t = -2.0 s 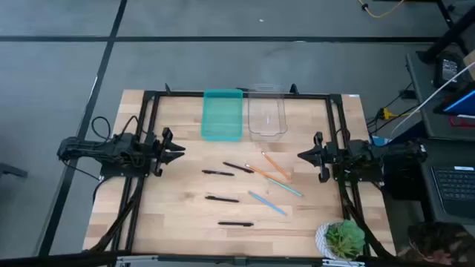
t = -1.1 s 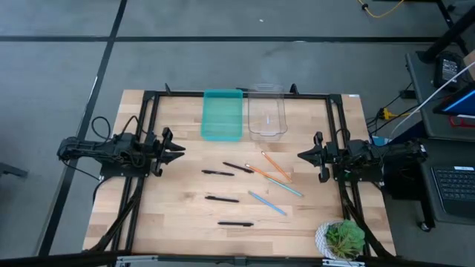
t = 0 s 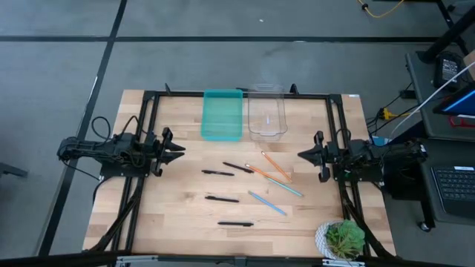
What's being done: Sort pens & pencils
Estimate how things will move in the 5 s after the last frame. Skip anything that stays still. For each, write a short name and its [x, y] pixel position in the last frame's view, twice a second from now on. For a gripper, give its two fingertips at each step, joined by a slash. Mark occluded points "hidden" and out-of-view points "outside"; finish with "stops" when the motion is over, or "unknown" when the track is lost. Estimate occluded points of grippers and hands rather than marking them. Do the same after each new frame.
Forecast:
robot's left gripper: [186, 150]/[185, 154] [186, 150]/[185, 154] [186, 150]/[185, 153] [182, 145]/[181, 150] [183, 133]/[183, 142] [192, 118]/[195, 126] [210, 135]/[211, 143] [217, 154]/[218, 162] [216, 167]/[217, 175] [218, 170]/[219, 178] [217, 173]/[217, 174]
robot's right gripper: [299, 154]/[298, 154] [299, 154]/[299, 154] [300, 156]/[300, 154] [304, 156]/[302, 149] [311, 143]/[310, 136] [295, 143]/[297, 136] [286, 148]/[288, 141] stops

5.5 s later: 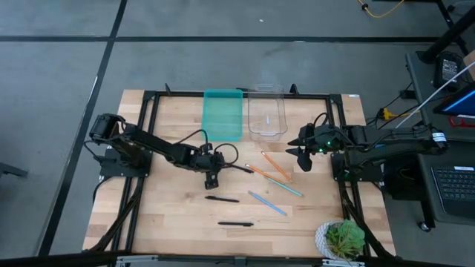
black pen: hidden hidden hidden [219, 112] [222, 118] [223, 121] stops
robot's left gripper: [221, 167]/[221, 168] [222, 125]/[222, 125] [219, 109]/[220, 109] [222, 114]/[223, 114] [223, 112]/[226, 114] [227, 111]/[230, 113] [228, 108]/[233, 113] [237, 140]/[238, 149] [242, 150]/[242, 158] [237, 159]/[237, 167] [237, 163]/[237, 171]

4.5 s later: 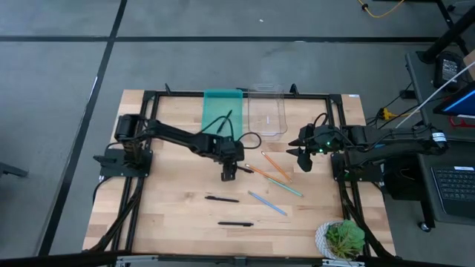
black pen: [238, 168] [238, 168] [237, 167] [235, 166] [230, 140] [224, 113] [222, 108] [223, 111] [229, 125] [233, 125] hidden
orange pencil: [264, 174] [264, 174] [266, 174] [275, 165] stops
robot's left gripper: [237, 159]/[237, 167] [237, 163]/[237, 171] [234, 166]/[235, 169] [234, 168]/[234, 169] [231, 154]/[231, 155] [223, 113]/[223, 113] [220, 112]/[220, 113] [221, 114]/[222, 115] [222, 114]/[226, 116] [235, 112]/[239, 115] [240, 131]/[242, 136]

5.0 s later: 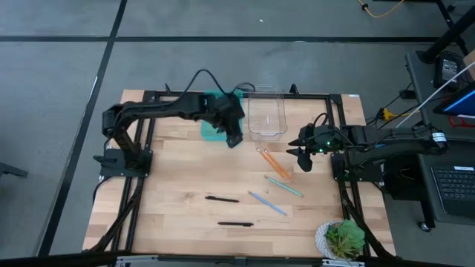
black pen: [222, 199] [222, 199] [222, 199] [222, 199] [222, 199] [222, 199] [222, 198] [221, 190] [221, 149] [221, 130] [222, 126]
robot's left gripper: [240, 131]/[242, 136] [234, 165]/[235, 171] [233, 184]/[232, 191] [231, 196]/[230, 202] [229, 195]/[229, 201] [226, 196]/[226, 202] [225, 196]/[225, 198] [225, 190]/[225, 191] [222, 152]/[222, 153] [226, 114]/[227, 115] [227, 110]/[227, 110]

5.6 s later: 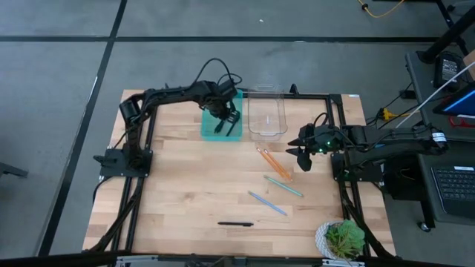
black pen: [235, 224] [235, 224] [235, 224] [235, 224] [235, 224] [235, 224] [235, 224] [235, 224] [235, 220] [236, 213] [237, 205]
robot's left gripper: [225, 118]/[226, 118] [225, 118]/[226, 119] [228, 123]/[232, 126] [231, 134]/[234, 136] [230, 163]/[232, 169] [237, 199]/[236, 206] [235, 220]/[233, 227] [232, 218]/[231, 225] [230, 216]/[229, 222] [227, 212]/[227, 214] [230, 205]/[230, 206]

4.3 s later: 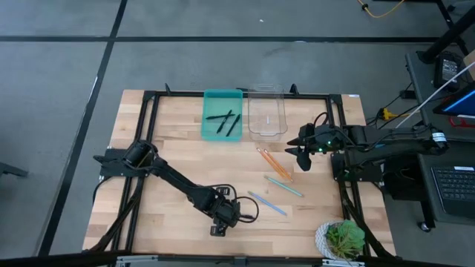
black pen: [235, 217] [236, 208] [235, 190] [232, 151] [225, 119] [218, 108] [213, 110] [208, 113] stops
robot's left gripper: [227, 211]/[226, 216] [228, 210]/[228, 211] [226, 192]/[226, 193] [217, 154]/[218, 155] [212, 118]/[213, 118] [212, 111]/[213, 112] [211, 111]/[214, 114] [202, 123]/[206, 126] [229, 156]/[230, 160] [238, 160]/[240, 165] [238, 163]/[239, 168]
robot's right gripper: [285, 150]/[287, 144] [285, 150]/[287, 144] [285, 150]/[287, 144] [286, 151]/[288, 144] [286, 151]/[288, 144] [287, 151]/[288, 145] [287, 152]/[288, 145] [284, 157]/[285, 150] [284, 161]/[286, 154] [290, 173]/[292, 166] [289, 176]/[291, 169]

